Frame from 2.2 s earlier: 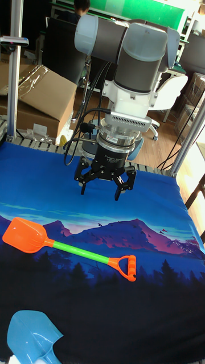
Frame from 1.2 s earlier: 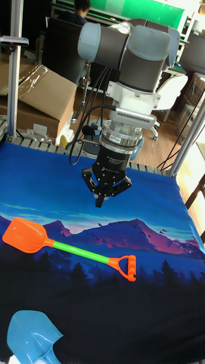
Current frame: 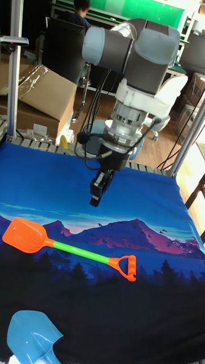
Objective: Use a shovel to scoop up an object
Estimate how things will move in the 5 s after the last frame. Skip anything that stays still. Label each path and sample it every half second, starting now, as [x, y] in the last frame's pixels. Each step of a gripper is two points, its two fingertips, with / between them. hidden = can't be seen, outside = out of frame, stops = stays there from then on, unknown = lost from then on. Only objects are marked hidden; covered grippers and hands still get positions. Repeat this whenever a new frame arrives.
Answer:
black two-finger gripper: [93, 205]/[94, 204] [95, 216]/[96, 214] [97, 226]/[98, 224] [98, 231]/[99, 228] [99, 234]/[100, 230] [102, 236]/[103, 231] [100, 236]/[100, 229] [98, 237]/[97, 227] [99, 244]/[98, 232] [102, 256]/[102, 242] [99, 258]/[99, 244]

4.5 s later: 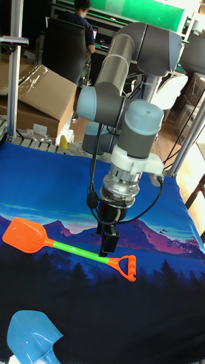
orange toy shovel with green shaft: [65, 248] [65, 248] [65, 248] [65, 246] [66, 243] [66, 240] [72, 237] [78, 235] [80, 237] [81, 240] [81, 242]
black two-finger gripper: [102, 256]/[102, 242] [99, 258]/[99, 244] [95, 260]/[96, 247] [94, 259]/[95, 248] [94, 256]/[95, 247] [94, 253]/[95, 246] [99, 249]/[100, 243] [107, 244]/[107, 238] [109, 243]/[109, 237] [111, 242]/[110, 237] [112, 242]/[111, 236]

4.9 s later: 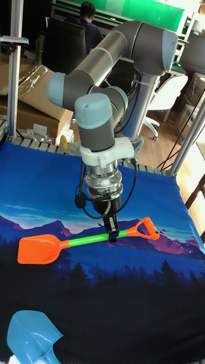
orange toy shovel with green shaft: [82, 241] [79, 242] [76, 243] [76, 244] [74, 244] [68, 245] [63, 245] [57, 243] [50, 241] [43, 239] [46, 235]
black two-finger gripper: [113, 241]/[112, 236] [110, 243]/[109, 238] [107, 245]/[106, 239] [107, 246]/[106, 241] [105, 246]/[104, 241] [100, 245]/[99, 239] [95, 243]/[94, 237] [90, 242]/[89, 236] [83, 240]/[83, 234] [76, 238]/[76, 233] [79, 237]/[79, 231]

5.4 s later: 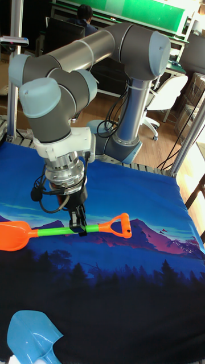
orange toy shovel with green shaft: [50, 232] [56, 239] [67, 247] [75, 253] [73, 251] [70, 249] [64, 249] [58, 250] [50, 250] [41, 249] [32, 248]
black two-finger gripper: [83, 235]/[83, 230] [90, 241]/[90, 235] [101, 246]/[100, 240] [109, 249]/[108, 243] [105, 249]/[105, 243] [101, 249]/[101, 242] [96, 248]/[95, 242] [90, 247]/[90, 241] [83, 247]/[83, 241] [75, 247]/[74, 241] [66, 246]/[66, 240]

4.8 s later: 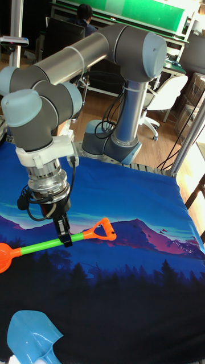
orange toy shovel with green shaft: [34, 248] [28, 248] [23, 248] [17, 247] [22, 252] [21, 252] [16, 250] [11, 249] [5, 248] [7, 250] [9, 254]
black two-finger gripper: [68, 246]/[68, 240] [63, 245]/[62, 239] [57, 245]/[57, 239] [51, 244]/[51, 238] [56, 246]/[55, 240] [54, 246]/[54, 241] [48, 248]/[49, 243] [42, 253]/[43, 247] [35, 257]/[37, 251] [37, 260]/[40, 254] [42, 262]/[44, 256]

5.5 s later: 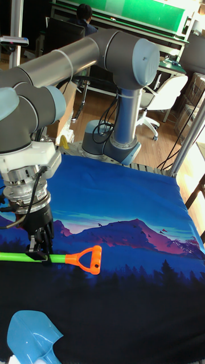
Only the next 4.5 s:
orange toy shovel with green shaft: [12, 257] [15, 265] [17, 272] [14, 270] [11, 267] [9, 265] [4, 260] [1, 256] [0, 253] [2, 252]
black two-finger gripper: [46, 264]/[49, 258] [50, 268]/[51, 261] [53, 272]/[54, 265] [50, 269]/[51, 263] [47, 267]/[49, 260] [45, 265]/[47, 258] [40, 260]/[42, 253] [37, 257]/[38, 250] [34, 254]/[36, 248] [39, 251]/[41, 244]

